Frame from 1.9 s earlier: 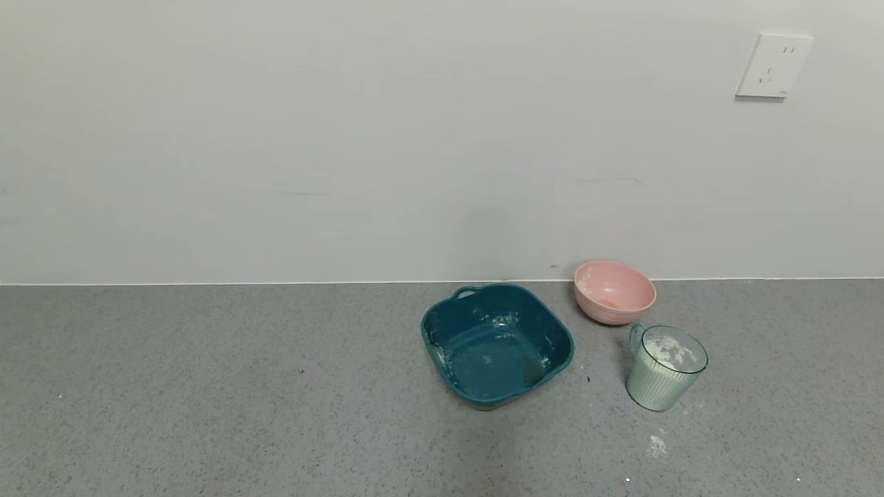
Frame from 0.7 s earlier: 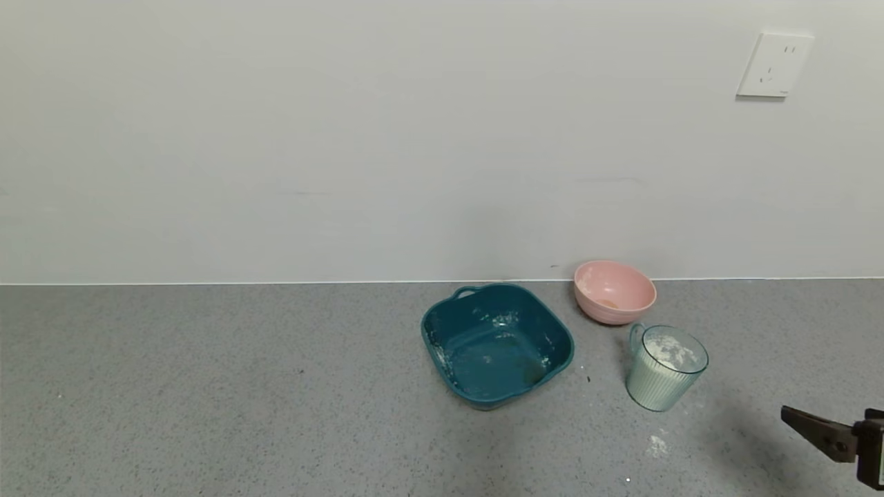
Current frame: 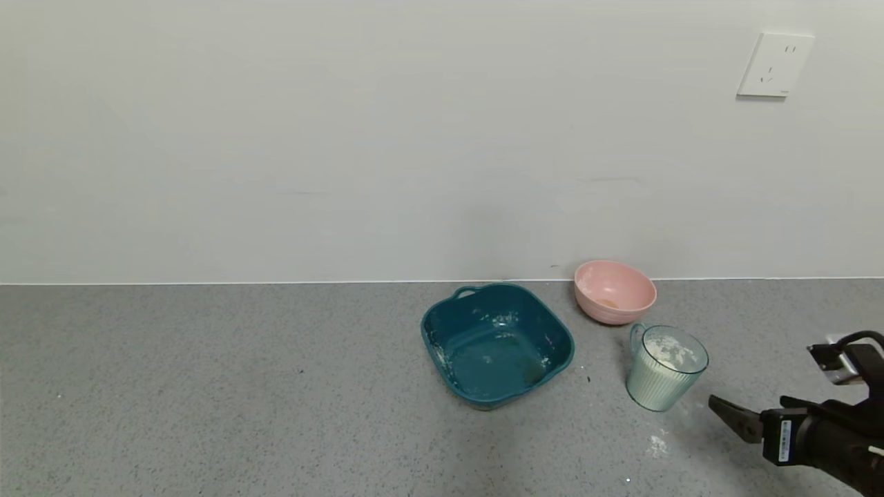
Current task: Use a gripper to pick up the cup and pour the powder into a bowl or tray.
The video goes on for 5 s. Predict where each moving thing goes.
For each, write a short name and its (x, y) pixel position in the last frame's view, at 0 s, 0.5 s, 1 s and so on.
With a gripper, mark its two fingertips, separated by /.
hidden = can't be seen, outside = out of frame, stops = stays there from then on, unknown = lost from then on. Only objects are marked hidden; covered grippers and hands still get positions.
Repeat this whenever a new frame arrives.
translucent ribbed cup of powder: (666, 367) (666, 367) (666, 367) (666, 367) (666, 367) (668, 365) (670, 363) (673, 363) (673, 351) (671, 300) (646, 268)
robot's right gripper: (715, 401)/(784, 400) (671, 415)/(732, 409) (654, 407)/(712, 400) (644, 393)/(700, 386) (638, 376)/(692, 369) (634, 365)/(687, 359) (642, 366)/(684, 361) (642, 370)/(685, 365) (644, 355)/(688, 349) (643, 305)/(690, 294) (619, 275)/(668, 257)

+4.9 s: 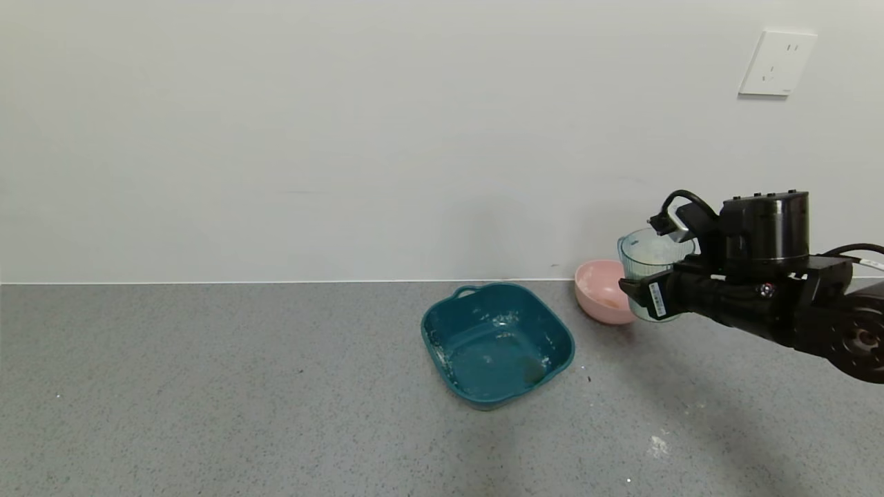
translucent ribbed cup of powder: (656, 273) (617, 254) (590, 245) (568, 237) (559, 238) (557, 244) (554, 248) (551, 250) (548, 248) (548, 249) (550, 257)
robot's right gripper: (628, 281)/(676, 265) (599, 265)/(646, 239) (574, 260)/(616, 226) (563, 255)/(594, 213) (547, 262)/(565, 218) (555, 270)/(558, 224) (558, 264)/(553, 218) (555, 268)/(550, 223) (552, 263)/(543, 220) (551, 268)/(541, 225) (555, 276)/(542, 235)

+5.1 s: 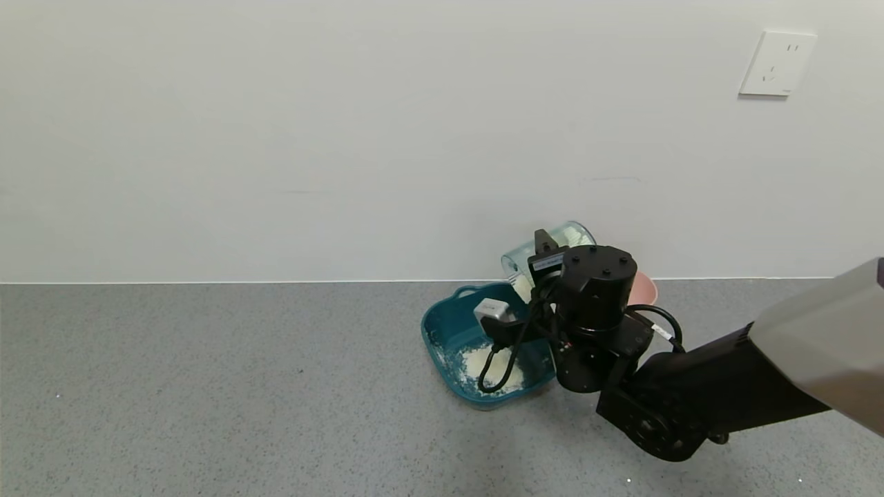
translucent ribbed cup of powder: (550, 258) (556, 247) (570, 240) (580, 251) (602, 264) (629, 270) (652, 285) (675, 306) (704, 324) (721, 348) (716, 359)
robot's right gripper: (555, 276)/(542, 234) (558, 268)/(546, 224) (571, 258)/(564, 211) (575, 266)/(581, 217) (596, 280)/(616, 232) (623, 284)/(655, 238) (635, 300)/(680, 259) (651, 326)/(706, 297) (675, 330)/(736, 315) (682, 351)/(743, 344) (680, 362)/(737, 358)

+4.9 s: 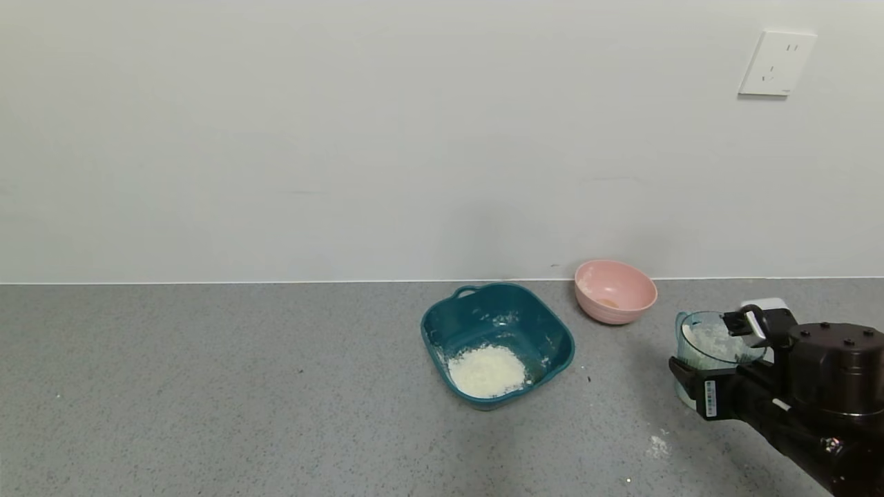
translucent ribbed cup of powder: (717, 360) (711, 353) (700, 364) (695, 370) (695, 372) stops
robot's right gripper: (680, 361)/(738, 356) (678, 352)/(734, 350) (667, 364)/(719, 362) (663, 371)/(714, 369) (661, 372)/(717, 370) (658, 372)/(719, 369) (666, 368)/(732, 364) (682, 365)/(754, 361) (700, 370)/(777, 367) (730, 369)/(814, 368) (776, 370)/(874, 375)

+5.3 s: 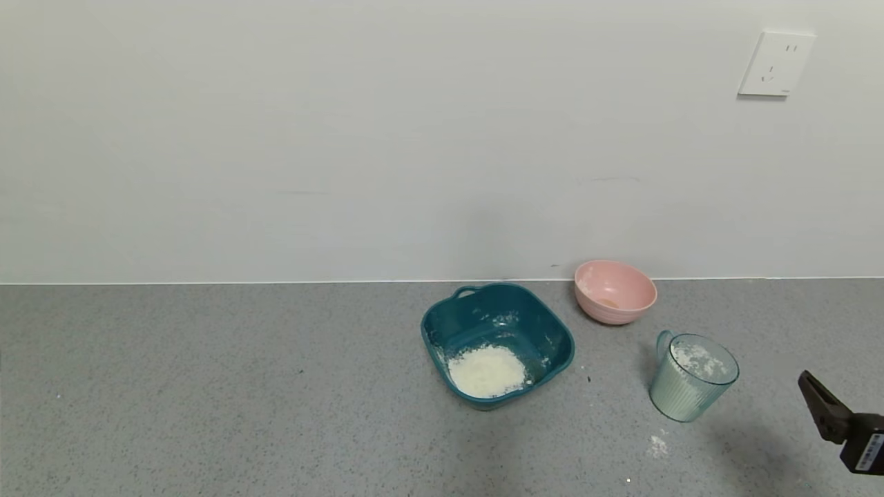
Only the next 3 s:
robot's right gripper: (807, 377)/outside outside outside outside outside outside outside

